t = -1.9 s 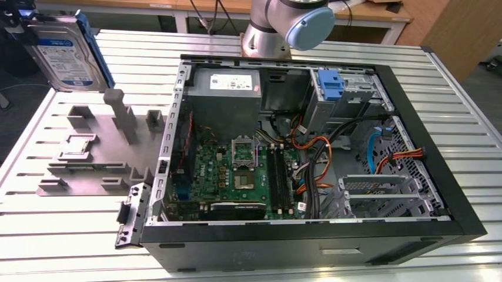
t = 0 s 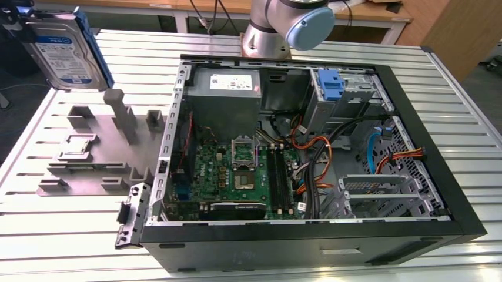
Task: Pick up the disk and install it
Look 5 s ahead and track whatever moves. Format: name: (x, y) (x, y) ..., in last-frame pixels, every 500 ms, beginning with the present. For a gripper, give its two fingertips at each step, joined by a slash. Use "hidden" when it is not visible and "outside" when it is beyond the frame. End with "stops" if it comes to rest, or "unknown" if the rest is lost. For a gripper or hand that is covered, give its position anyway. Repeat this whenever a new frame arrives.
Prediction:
hard disk in blue caddy: (67, 51) (67, 50) (66, 49) (66, 47) (65, 46) (65, 46) (64, 45) stops
black robot gripper: (31, 38)/(34, 31) (30, 37)/(33, 29) (29, 36)/(32, 28) (28, 35)/(31, 27) (27, 34)/(31, 26) (27, 33)/(30, 25) (26, 32)/(30, 24) stops

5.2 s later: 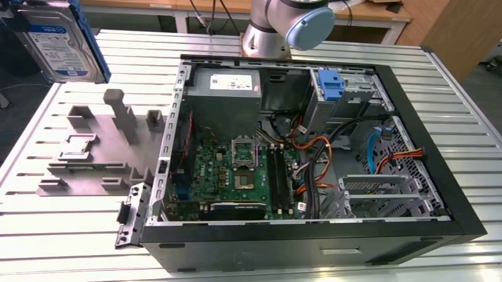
hard disk in blue caddy: (62, 42) (62, 40) (61, 40) (61, 39) (60, 38) (60, 37) (59, 36) (59, 35) (58, 34) (56, 31) (55, 29)
black robot gripper: (24, 28)/(27, 20) (23, 27)/(26, 19) (23, 27)/(26, 19) (22, 25)/(25, 17) (21, 24)/(24, 16) (20, 23)/(24, 15) (20, 22)/(23, 14) (19, 21)/(22, 13) (18, 19)/(21, 12) (16, 17)/(20, 9) (15, 14)/(18, 6)

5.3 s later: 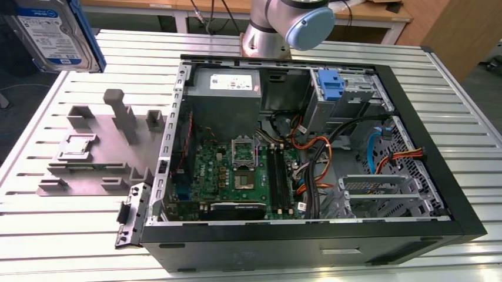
hard disk in blue caddy: (54, 27) (53, 26) (53, 26) (53, 26) (54, 26) (56, 26) (60, 26) (64, 26) stops
black robot gripper: (13, 12)/(16, 4) (12, 10)/(15, 2) (12, 10)/(15, 2) (12, 10)/(15, 2) (12, 10)/(15, 2) (15, 10)/(18, 2) (20, 10)/(23, 2) (24, 10)/(27, 2) stops

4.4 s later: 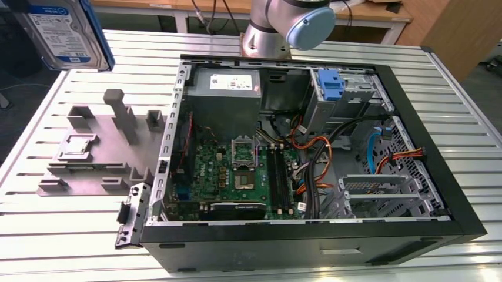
hard disk in blue caddy: (64, 25) (63, 23) (62, 20) (60, 16) (58, 14) (57, 11) (55, 9) (54, 6) (52, 3) stops

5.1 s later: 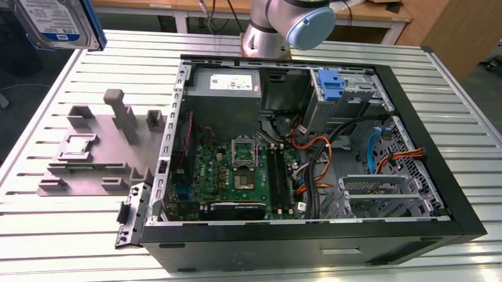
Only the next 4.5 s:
hard disk in blue caddy: (50, 0) (51, 0) (52, 0) (56, 0) (60, 0) (63, 0) (66, 0) (69, 0) (71, 0) (74, 0)

